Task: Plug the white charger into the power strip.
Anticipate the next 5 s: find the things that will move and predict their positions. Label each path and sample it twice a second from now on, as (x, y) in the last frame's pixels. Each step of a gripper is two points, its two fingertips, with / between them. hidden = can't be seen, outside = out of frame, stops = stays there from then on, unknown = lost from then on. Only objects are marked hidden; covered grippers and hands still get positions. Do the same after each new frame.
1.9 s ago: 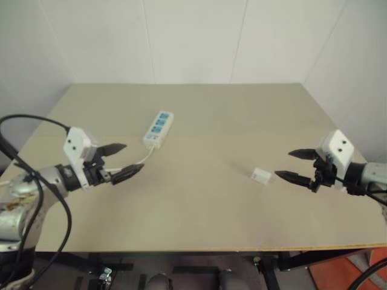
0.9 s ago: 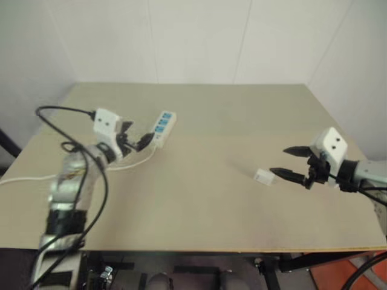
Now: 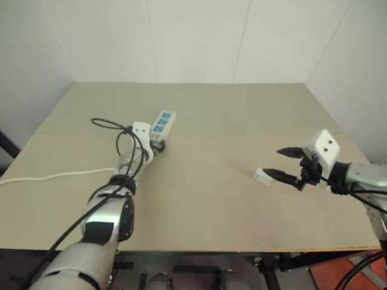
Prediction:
white power strip with blue sockets: (160, 129) (160, 129) (183, 145) (193, 167) (194, 182) (194, 182) (195, 182) (195, 184) (199, 188) (211, 194) (213, 197)
left gripper: (144, 138)/(164, 142) (148, 139)/(165, 143) (160, 149)/(174, 161) (166, 165)/(178, 183) (172, 176)/(182, 197) (170, 173)/(179, 195) (178, 173)/(185, 195) (177, 177)/(185, 196) (180, 180)/(187, 200) (192, 182)/(196, 204) (194, 182)/(197, 205)
right gripper: (276, 152)/(262, 170) (277, 152)/(262, 170) (279, 154)/(264, 172) (279, 154)/(265, 172) (279, 154)/(264, 172) (279, 155)/(264, 172) (278, 153)/(263, 171) (279, 151)/(263, 169) (281, 147)/(268, 165) (273, 156)/(263, 173) (262, 165)/(255, 180)

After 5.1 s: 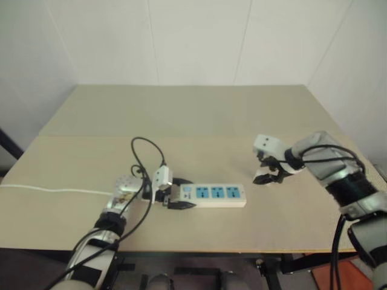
white power strip with blue sockets: (212, 197) (212, 197) (212, 197) (212, 198) (210, 200) (210, 200) (208, 201) (208, 202) stops
white charger: (262, 176) (262, 176) (262, 176) (246, 169) (210, 166) (195, 176) (192, 183) (194, 183) (193, 186) stops
left gripper: (193, 182)/(197, 205) (193, 184)/(196, 206) (193, 185)/(197, 207) (192, 185)/(195, 208) (191, 185)/(193, 208) (190, 187)/(193, 210) (188, 188)/(192, 211) (188, 188)/(191, 211) (188, 188)/(191, 211) stops
right gripper: (259, 166)/(253, 182) (258, 170)/(251, 186) (255, 172)/(250, 182) (238, 161)/(234, 171) (201, 156)/(198, 164) (187, 166)/(183, 174) (184, 174)/(181, 182) (186, 174)/(184, 182) (185, 177)/(183, 185) (186, 178)/(183, 186) (186, 180)/(183, 189)

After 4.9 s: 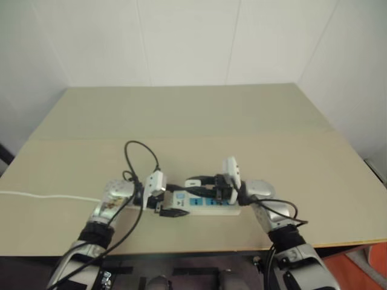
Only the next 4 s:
left gripper: (186, 190)/(190, 213) (183, 191)/(186, 215) (183, 192)/(186, 216) (182, 192)/(185, 216) (182, 193)/(185, 216) (182, 192)/(186, 216) (182, 192)/(184, 219) (181, 190)/(182, 216) (147, 174)/(148, 203)
right gripper: (186, 179)/(183, 188) (185, 181)/(182, 192) (187, 184)/(185, 194) (185, 185)/(183, 196) (184, 185)/(183, 197) (189, 184)/(187, 201) (192, 182)/(190, 207) (215, 177)/(213, 202) (256, 172)/(252, 197)

